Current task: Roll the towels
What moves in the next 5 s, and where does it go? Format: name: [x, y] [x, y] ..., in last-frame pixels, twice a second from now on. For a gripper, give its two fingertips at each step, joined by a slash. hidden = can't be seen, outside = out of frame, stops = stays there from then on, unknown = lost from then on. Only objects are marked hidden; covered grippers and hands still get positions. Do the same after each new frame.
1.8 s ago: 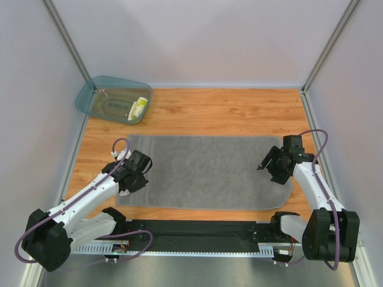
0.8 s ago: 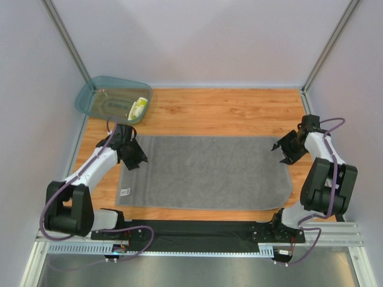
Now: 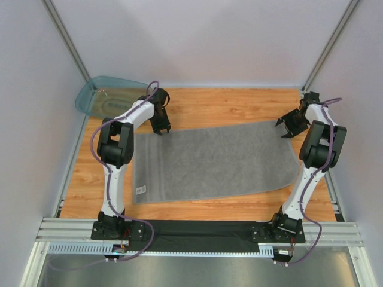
grey towel: [214, 162] [217, 159] [218, 158] [218, 158] [218, 158] [218, 158] [219, 158] [220, 157] [219, 156] stops
robot's left gripper: [162, 134]/[168, 132] [161, 123]/[169, 121] [131, 186]/[139, 183] [132, 192]/[141, 187] [136, 192]/[139, 190] [140, 187]/[140, 187] stops
robot's right gripper: [278, 127]/[284, 137] [286, 125]/[291, 135] [276, 114]/[284, 125] [267, 132]/[278, 141] [282, 137]/[292, 148] [291, 166]/[299, 177] [294, 179]/[301, 191] [296, 184]/[296, 184] [302, 151]/[311, 166] [293, 174]/[301, 188] [294, 179]/[300, 191]

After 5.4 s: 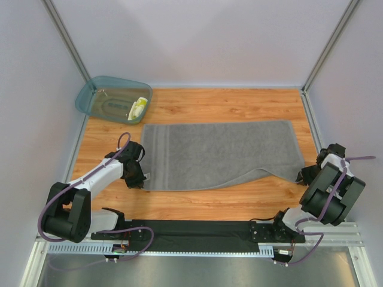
grey towel: [218, 154] [218, 154] [218, 155] [214, 162] [211, 166] [211, 158] [210, 153] [208, 151] [208, 150] [207, 149] [206, 147]
robot's left gripper: [142, 187]/[142, 187] [142, 187]/[142, 187] [143, 185]/[143, 185] [137, 183]/[137, 183] [129, 183]/[129, 183] [127, 165]/[127, 165] [127, 149]/[127, 149] [128, 145]/[128, 145] [129, 139]/[129, 139] stops
robot's right gripper: [298, 182]/[299, 183] [301, 179]/[301, 179] [304, 171]/[304, 171] [298, 173]/[298, 173] [299, 171]/[299, 171] [295, 153]/[295, 153] [291, 140]/[291, 140] [290, 138]/[290, 138] [288, 134]/[288, 134] [285, 134]/[285, 134] [283, 134]/[284, 135]

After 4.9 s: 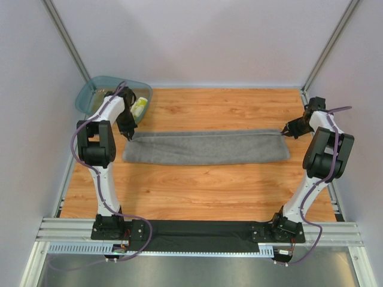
robot's left gripper: [130, 139]/[130, 139] [113, 138]/[127, 133] [121, 155]/[132, 150] [125, 167]/[135, 162] [125, 167]/[133, 162] [121, 166]/[129, 162] [117, 167]/[126, 161] [109, 147]/[122, 139] [105, 154]/[120, 148] stops
robot's right gripper: [284, 134]/[284, 134] [285, 119]/[295, 136] [221, 137]/[224, 139] [193, 161]/[193, 161] [205, 164]/[205, 164] [239, 163]/[239, 163] [278, 162]/[278, 162] [287, 148]/[293, 160] [281, 158]/[287, 170] [279, 157]/[284, 167] [280, 160]/[280, 160]

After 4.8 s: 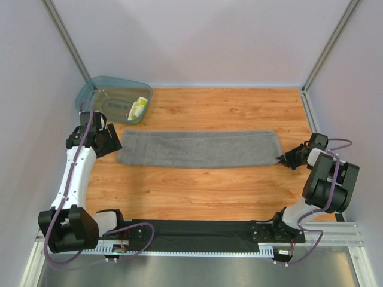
grey towel: [200, 149] [213, 152] [206, 152] [195, 151] [187, 150] [181, 150] [179, 151] [172, 151] [166, 151] stops
robot's left gripper: [104, 154]/[119, 148] [109, 154]/[124, 149] [112, 163]/[127, 158] [110, 162]/[125, 158] [109, 163]/[124, 158] [108, 163]/[123, 158] [108, 163]/[123, 158] [107, 163]/[122, 158] [107, 163]/[122, 158] stops
robot's right gripper: [278, 159]/[279, 160] [298, 157]/[298, 157] [275, 137]/[275, 137] [235, 124]/[235, 124] [199, 117]/[199, 117] [175, 122]/[176, 122] [160, 133]/[160, 133] [150, 134]/[150, 134] [135, 134]/[135, 134] [127, 154]/[137, 153] [146, 151]/[157, 151]

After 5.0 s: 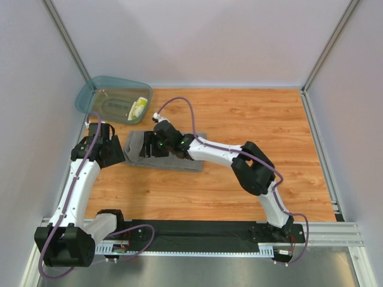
grey towel: [166, 151] [184, 156] [200, 159] [200, 159] [201, 160] [201, 160] [200, 160] [197, 160] [193, 160] [193, 160] [196, 160]
robot's left gripper: [105, 165]/[120, 160] [110, 166]/[125, 161] [136, 162]/[150, 160] [168, 161]/[180, 161] [162, 164]/[175, 163] [159, 144]/[172, 144] [166, 147]/[178, 147] [161, 147]/[173, 145] [151, 142]/[164, 141] [153, 171]/[165, 170] [155, 168]/[166, 166]
robot's right gripper: [142, 153]/[153, 152] [200, 159]/[204, 160] [233, 160]/[240, 162] [228, 166]/[228, 166] [234, 174]/[234, 174] [237, 148]/[237, 149] [236, 152]/[236, 152] [238, 149]/[241, 151] [234, 154]/[237, 156] [230, 176]/[230, 176] [237, 171]/[244, 174]

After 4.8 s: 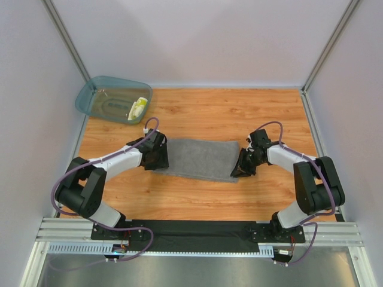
grey towel: [196, 160] [195, 160] [195, 160] [195, 160] [195, 160] [195, 160] [195, 160] [190, 161] [184, 162] [181, 163] [180, 164]
robot's left gripper: [155, 168]/[167, 167] [149, 158]/[162, 157] [134, 145]/[154, 147] [138, 150]/[154, 153] [209, 158]/[223, 167] [236, 172]/[249, 180] [232, 175]/[244, 183] [225, 180]/[225, 180] [216, 186]/[216, 186] [213, 189]/[213, 189] [211, 188]/[211, 188]
robot's right gripper: [232, 175]/[235, 176] [240, 164]/[249, 167] [234, 173]/[245, 179] [240, 171]/[251, 178] [275, 141]/[287, 155] [281, 141]/[294, 155] [279, 143]/[292, 156] [268, 146]/[279, 159] [237, 158]/[247, 170] [220, 162]/[230, 171] [223, 166]/[223, 166]

